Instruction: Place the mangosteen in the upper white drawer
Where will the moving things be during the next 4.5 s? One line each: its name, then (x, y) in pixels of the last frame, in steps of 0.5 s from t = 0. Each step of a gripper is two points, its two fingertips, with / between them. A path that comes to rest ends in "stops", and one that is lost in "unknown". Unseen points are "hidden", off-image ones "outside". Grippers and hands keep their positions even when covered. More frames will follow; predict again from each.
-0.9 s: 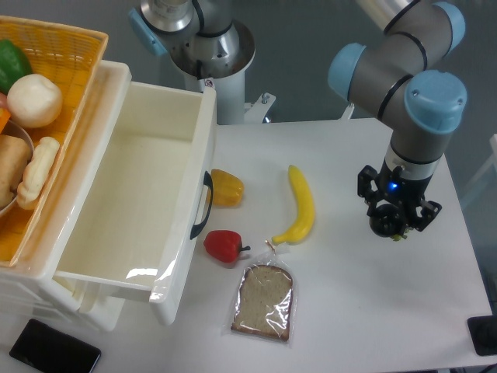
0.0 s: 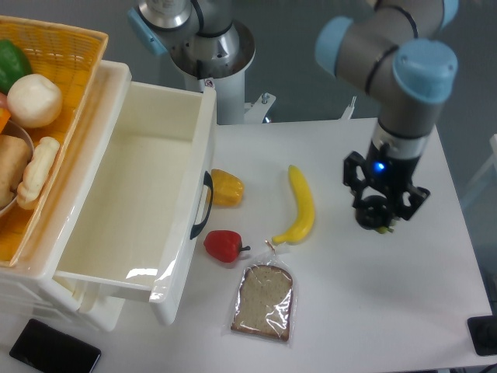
dark mangosteen with green stem: (374, 214) (295, 194) (209, 173) (165, 170) (144, 179) (140, 191) (140, 202) (155, 181) (171, 161) (182, 145)
gripper: (379, 222)/(373, 218) (299, 194)/(293, 191) (198, 176)/(192, 172) (160, 173)/(154, 167) (145, 184)/(139, 176) (136, 189)/(129, 179) (150, 201)/(127, 167) (145, 202)/(120, 162) (182, 200)/(148, 164) (296, 205)/(249, 177)

